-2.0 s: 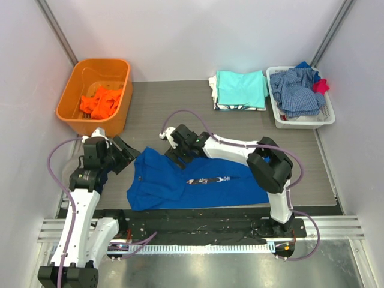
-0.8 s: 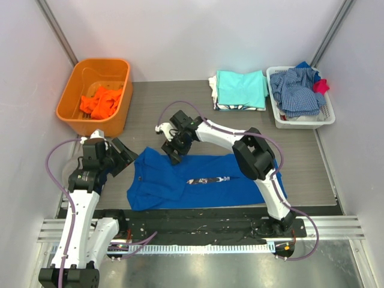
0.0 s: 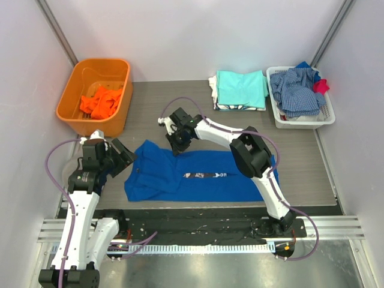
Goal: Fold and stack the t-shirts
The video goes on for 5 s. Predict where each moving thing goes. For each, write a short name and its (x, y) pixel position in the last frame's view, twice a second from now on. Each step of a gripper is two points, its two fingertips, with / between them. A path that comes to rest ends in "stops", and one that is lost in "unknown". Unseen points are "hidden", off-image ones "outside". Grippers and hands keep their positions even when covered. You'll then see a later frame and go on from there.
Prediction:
blue t-shirt with print: (202, 175) (203, 164) stops
robot's left gripper: (125, 165)/(136, 156) (131, 167)/(140, 158) (136, 155)/(143, 147) (142, 147)/(147, 140) (141, 151)/(147, 145) (144, 148)/(144, 148) (140, 139)/(141, 138) (137, 146)/(138, 146) (138, 158)/(139, 157) (139, 164)/(140, 162) (139, 168)/(142, 166)
robot's right gripper: (176, 154)/(176, 154) (185, 136)/(185, 136) stops

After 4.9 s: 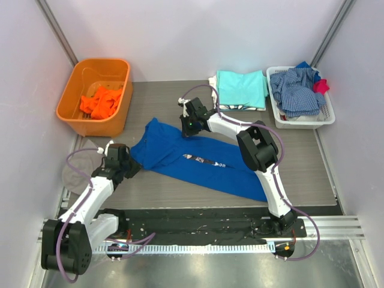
robot's left gripper: (140, 168)/(142, 166) (138, 169)/(142, 164) (130, 160)/(138, 151) (130, 162)/(138, 154) (130, 164)/(138, 155) stops
robot's right gripper: (184, 136)/(184, 136) (184, 136)/(184, 136) (184, 131)/(191, 129) (180, 144)/(189, 142) (170, 161)/(178, 159) (164, 159)/(172, 156) (161, 163)/(170, 160) (164, 165)/(170, 163) (168, 165)/(168, 165) (165, 161)/(170, 159) (168, 164)/(175, 163)

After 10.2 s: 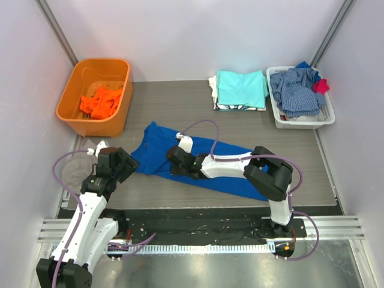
robot's left gripper: (129, 171)/(138, 162) (129, 171)/(138, 162) (129, 170)/(138, 162) (129, 170)/(138, 162) (129, 170)/(138, 162) (129, 171)/(138, 162) (129, 171)/(138, 162) (131, 174)/(140, 166) (138, 163)/(145, 156) stops
robot's right gripper: (172, 169)/(172, 169) (172, 167)/(172, 167) (175, 171)/(175, 171) (179, 172)/(179, 172) (181, 172)/(181, 172) (180, 173)/(187, 173) (167, 147)/(177, 143) (163, 146)/(169, 140) (163, 148)/(168, 141) (163, 136)/(169, 130) (160, 133)/(166, 127)

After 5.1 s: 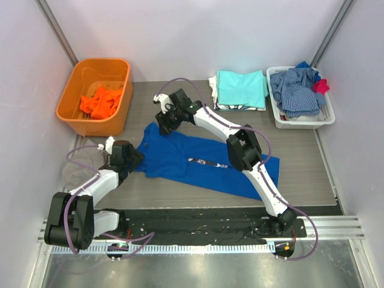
robot's left gripper: (135, 162)/(142, 155) (135, 163)/(142, 155) (135, 163)/(142, 155) (135, 163)/(142, 155) (135, 163)/(142, 155) (135, 162)/(142, 155) (131, 148)/(139, 140) (150, 145)/(158, 138) (156, 152)/(162, 145) stops
robot's right gripper: (160, 134)/(165, 128) (159, 136)/(164, 130) (161, 137)/(161, 136) (161, 134)/(161, 134) (162, 128)/(162, 128) (164, 128)/(173, 122) (193, 116)/(204, 110) (191, 126)/(201, 120) (188, 134)/(197, 128) (188, 138)/(195, 134) (192, 136)/(192, 136)

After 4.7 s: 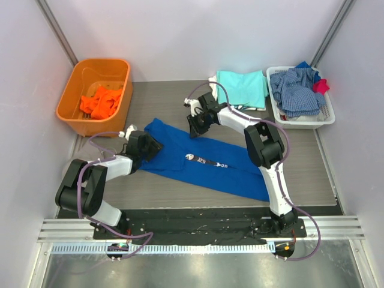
blue t-shirt with print: (203, 161) (203, 160) (204, 158) (205, 158) (206, 154) (205, 146) (202, 141) (200, 140) (200, 140) (195, 144) (186, 149)
robot's left gripper: (156, 152)/(162, 145) (155, 152)/(162, 145) (155, 152)/(162, 146) (156, 149)/(163, 142) (158, 135)/(166, 129) (164, 118)/(173, 113) (158, 107)/(171, 98) (149, 103)/(163, 91) (145, 132)/(159, 121) (142, 137)/(156, 125) (139, 140)/(153, 129)
robot's right gripper: (190, 138)/(192, 137) (194, 134)/(194, 134) (196, 130)/(196, 130) (206, 128)/(215, 126) (214, 127)/(224, 124) (221, 138)/(232, 136) (224, 140)/(236, 138) (218, 149)/(229, 146) (225, 162)/(238, 158) (209, 176)/(222, 171) (182, 185)/(196, 180)

